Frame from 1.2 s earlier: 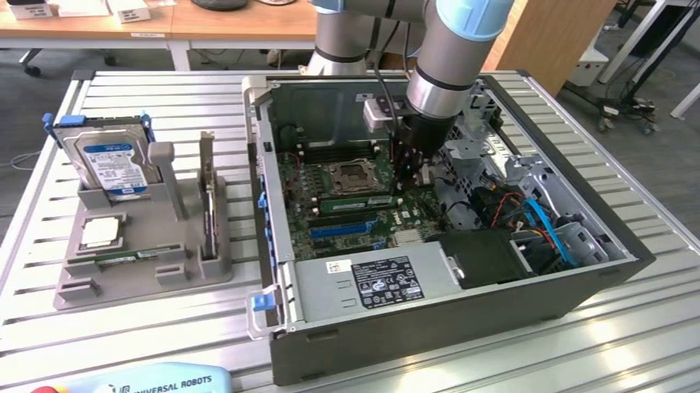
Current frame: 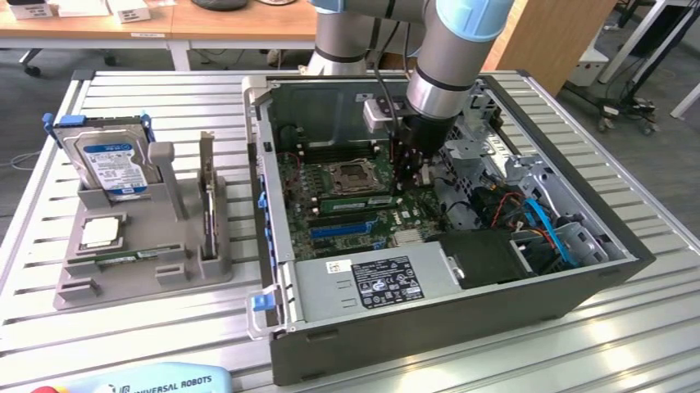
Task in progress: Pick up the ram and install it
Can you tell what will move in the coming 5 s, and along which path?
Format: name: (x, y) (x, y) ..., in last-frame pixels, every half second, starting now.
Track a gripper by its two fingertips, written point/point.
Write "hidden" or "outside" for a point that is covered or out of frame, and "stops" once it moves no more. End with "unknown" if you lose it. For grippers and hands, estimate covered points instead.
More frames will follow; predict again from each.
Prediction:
black robot gripper: (397, 195)/(396, 191) (398, 194)/(397, 190) (399, 190)/(398, 186) (400, 186)/(399, 181) (402, 182)/(401, 177) (401, 180)/(400, 176) (397, 180)/(396, 176) (386, 182)/(385, 177) (376, 183)/(375, 179) (370, 185)/(369, 181) (364, 186)/(363, 181)

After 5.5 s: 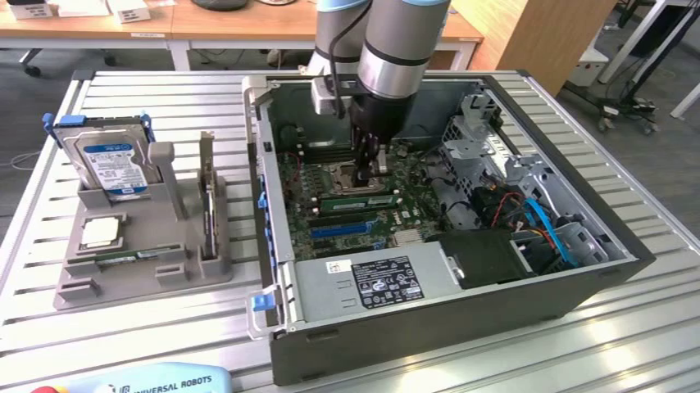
black robot gripper: (358, 186)/(357, 181) (352, 187)/(350, 183) (347, 188)/(346, 184) (347, 189)/(345, 185) (346, 190)/(345, 186) stops

